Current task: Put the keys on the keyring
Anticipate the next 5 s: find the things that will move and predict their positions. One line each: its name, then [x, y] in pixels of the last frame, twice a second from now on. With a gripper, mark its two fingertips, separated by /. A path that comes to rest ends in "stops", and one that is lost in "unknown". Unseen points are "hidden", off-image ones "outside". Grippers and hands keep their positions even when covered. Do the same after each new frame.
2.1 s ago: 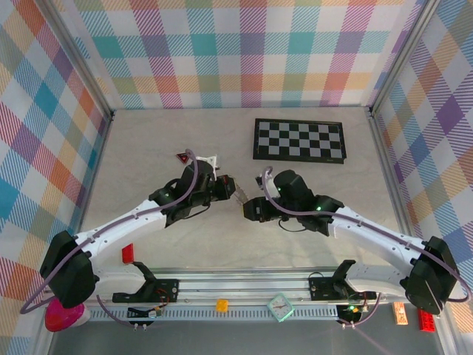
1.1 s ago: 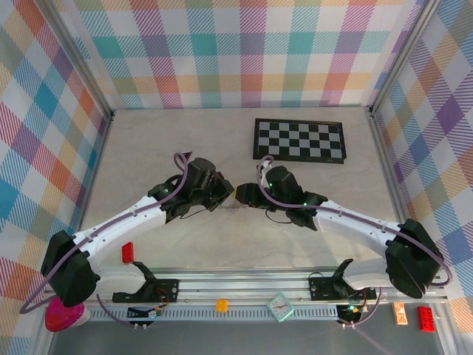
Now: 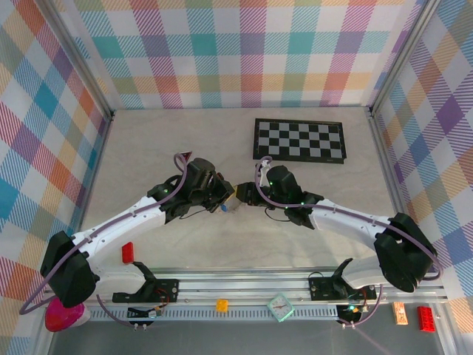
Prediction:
large metal keyring with yellow handle: [232, 200] [232, 198] [234, 198] [241, 199] [255, 199] [265, 200] [261, 203] [259, 206] stops
key with blue tag: [224, 209] [222, 208] [222, 208] [222, 207] hidden hidden [239, 196] [238, 195] hidden hidden hidden
robot's left gripper: [233, 192]/[233, 192] [233, 192]/[233, 192] [233, 193]/[233, 193] [242, 188]/[242, 188] [263, 183]/[263, 183] [254, 208]/[254, 208] [242, 212]/[243, 211] [224, 212]/[237, 204] [197, 192]/[215, 187] [183, 188]/[200, 181] [179, 189]/[196, 183]
robot's right gripper: [235, 191]/[239, 192] [236, 192]/[237, 192] [250, 195]/[255, 195] [272, 195]/[277, 196] [290, 188]/[296, 189] [288, 191]/[294, 191] [288, 194]/[293, 194] [284, 200]/[288, 200] [258, 216]/[264, 214] [251, 223]/[256, 219] [255, 223]/[259, 220]

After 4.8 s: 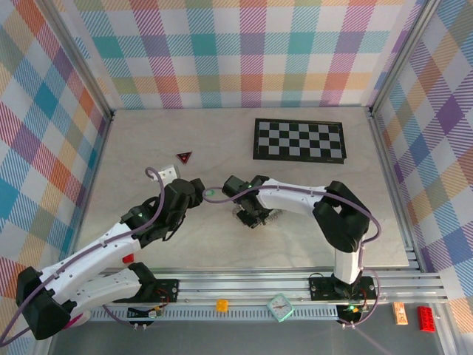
large metal keyring with yellow handle: [258, 208] [258, 208] [258, 208] [257, 208] [252, 208] [247, 208] [243, 212] [242, 220] [240, 227] stops
key with blue tag: hidden hidden hidden hidden hidden hidden [240, 237] [238, 244] [237, 250] stops
robot's left gripper: [180, 189]/[197, 183] [178, 189]/[196, 183] [177, 190]/[195, 184] [175, 188]/[194, 182] [182, 166]/[201, 166] [205, 159]/[215, 166] [225, 188]/[228, 192] [233, 204]/[235, 208] [238, 211]/[239, 216] [239, 216]/[240, 219] [239, 217]/[239, 222]
robot's right gripper: [253, 222]/[257, 218] [256, 223]/[260, 220] [258, 224]/[261, 221] [260, 217]/[260, 217] [258, 199]/[258, 199] [252, 190]/[252, 190] [245, 202]/[245, 202] [243, 210]/[243, 210] [242, 213]/[242, 213] [241, 216]/[241, 216] [239, 219]/[239, 219]

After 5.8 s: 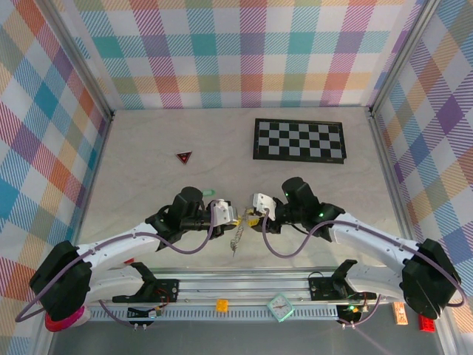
key with blue tag: [234, 253] [239, 254] [240, 255] [242, 256] [244, 257] [248, 257] stops
robot's right gripper: [248, 223]/[249, 215] [248, 225]/[249, 218] [246, 227]/[246, 222] [245, 224]/[246, 223] [244, 224]/[244, 224] [245, 228]/[245, 220] [250, 225]/[250, 221] [251, 228]/[251, 223] [252, 227]/[253, 221] [250, 223]/[252, 217] [243, 223]/[243, 217]

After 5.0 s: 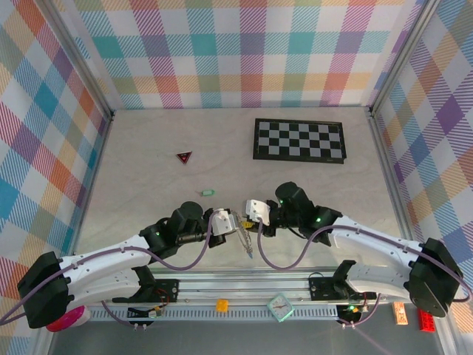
large metal keyring with yellow handle: [242, 231] [241, 232] [242, 232] [242, 232] [241, 232] [241, 232] [240, 233] [241, 232] [228, 210] [205, 194] [171, 195]
key with blue tag: [251, 255] [247, 257] [251, 257] [249, 257] [248, 257] [248, 257] [246, 259] [248, 258] [241, 232] [221, 211] [186, 205]
robot's left gripper: [238, 223]/[238, 223] [239, 224]/[239, 224] [239, 225]/[239, 225] [239, 225]/[239, 225] [239, 225]/[239, 225] [239, 225]/[239, 225] [239, 225]/[239, 225] [239, 224]/[239, 224] [233, 208]/[233, 208] [186, 173]/[186, 173] [149, 183]/[149, 183]
robot's right gripper: [243, 224]/[243, 218] [242, 226]/[242, 223] [243, 227]/[243, 225] [242, 226]/[242, 226] [242, 226]/[242, 226] [242, 226]/[242, 226] [242, 226]/[242, 226] [250, 226]/[252, 216] [255, 213]/[260, 201] [236, 194]/[244, 187] [217, 190]/[226, 187]

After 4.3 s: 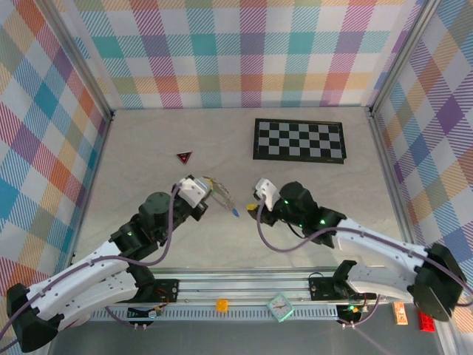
large metal keyring with yellow handle: [219, 194] [184, 195] [150, 196] [141, 199] [142, 197] [151, 198] [187, 203] [221, 210] [231, 224] [235, 229] [234, 230]
key with blue tag: [235, 213] [200, 207] [165, 202] [158, 205] [158, 201] [167, 202] [201, 212] [233, 226] [242, 246] [243, 252] [240, 250]
robot's left gripper: [210, 182]/[210, 182] [158, 177]/[158, 177] [133, 192]/[133, 192] [125, 195]/[125, 195] [125, 195]/[125, 195] [130, 194]/[130, 194] [178, 189]/[178, 189] [215, 200]/[215, 200] [228, 213]/[228, 213] [230, 220]/[230, 220] [231, 220]/[231, 220]
robot's right gripper: [248, 206]/[256, 196] [225, 191]/[234, 187] [203, 194]/[212, 190] [195, 194]/[202, 192] [200, 195]/[204, 193] [206, 195]/[206, 195] [242, 196]/[242, 196] [272, 206]/[272, 206] [262, 219]/[262, 219] [257, 223]/[257, 223] [255, 224]/[260, 221]

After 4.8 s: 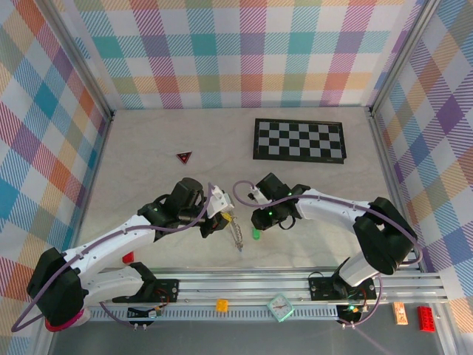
robot's right gripper: [255, 224]/[258, 222] [255, 223]/[260, 221] [255, 226]/[260, 223] [254, 233]/[257, 226] [251, 224]/[251, 216] [259, 232]/[259, 225] [255, 229]/[255, 224] [256, 230]/[255, 227] [254, 227]/[254, 227] [253, 222]/[253, 222] [264, 237]/[264, 237]

